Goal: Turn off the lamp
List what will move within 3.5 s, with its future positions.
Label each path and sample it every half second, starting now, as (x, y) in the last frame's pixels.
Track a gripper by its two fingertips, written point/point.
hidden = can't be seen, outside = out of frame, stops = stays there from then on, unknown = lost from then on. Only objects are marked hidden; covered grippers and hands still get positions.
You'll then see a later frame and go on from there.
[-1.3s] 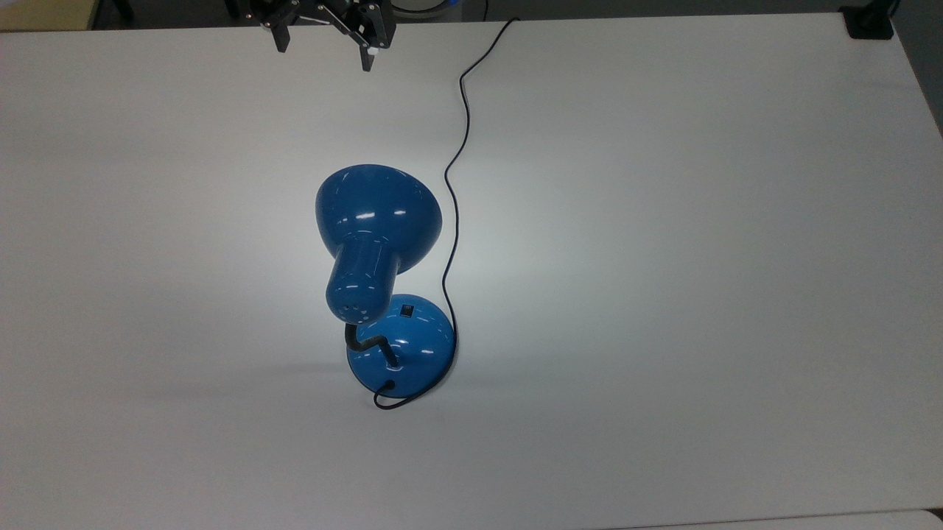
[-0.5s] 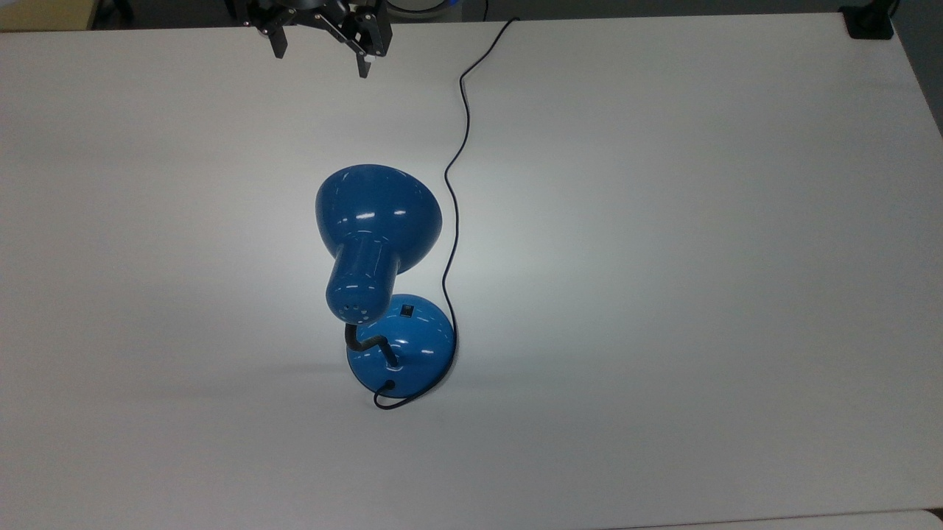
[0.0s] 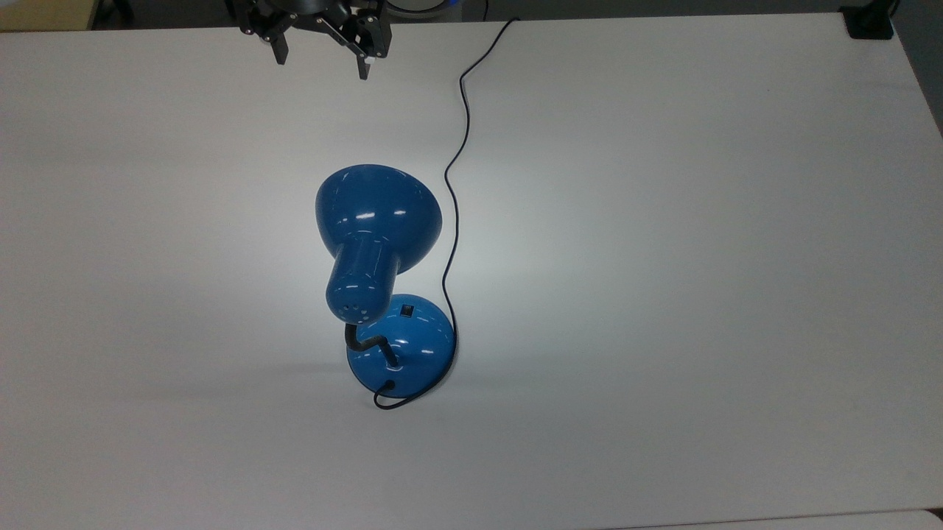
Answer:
black robot gripper: (281, 63)/(362, 78) (322, 86)/(338, 87) (374, 178)/(380, 178) (400, 260)/(406, 262) (405, 307)/(411, 308) (406, 312)/(412, 314) (409, 293)/(415, 294) (357, 165)/(374, 167)

